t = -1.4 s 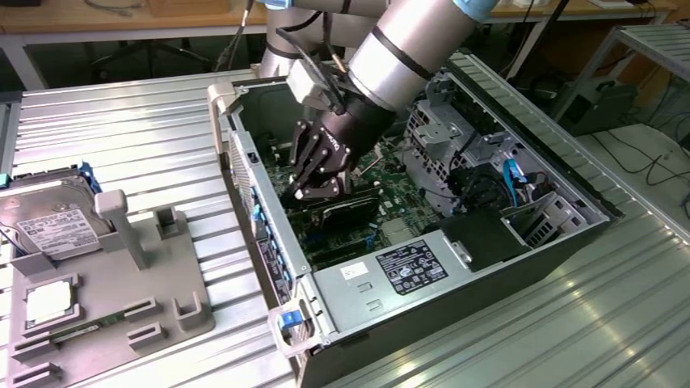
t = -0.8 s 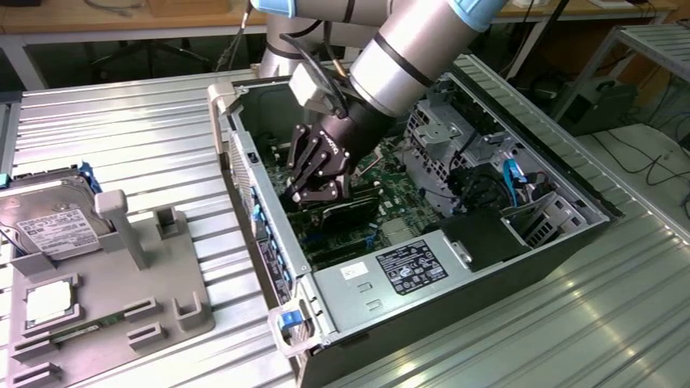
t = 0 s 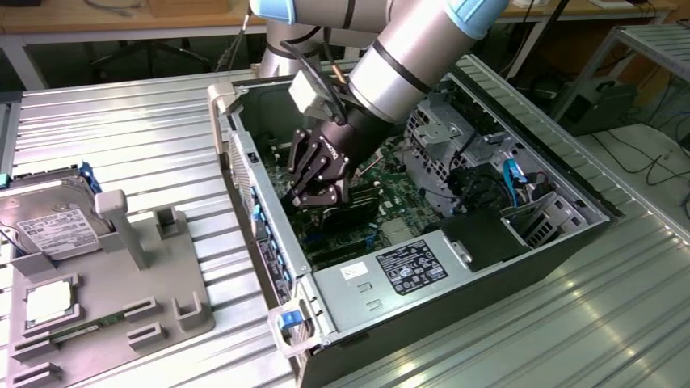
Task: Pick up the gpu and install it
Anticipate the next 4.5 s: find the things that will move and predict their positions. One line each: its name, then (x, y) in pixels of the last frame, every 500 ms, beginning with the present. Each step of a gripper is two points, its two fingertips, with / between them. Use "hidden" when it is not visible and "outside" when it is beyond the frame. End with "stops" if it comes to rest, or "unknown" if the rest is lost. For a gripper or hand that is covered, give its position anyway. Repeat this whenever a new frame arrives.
gripper: (284, 211)/(284, 211) (284, 212)/(284, 212) (284, 212)/(284, 213) (287, 210)/(287, 210) (289, 209)/(289, 210) (295, 210)/(295, 210) (298, 210)/(298, 210) (299, 206)/(299, 206) stops

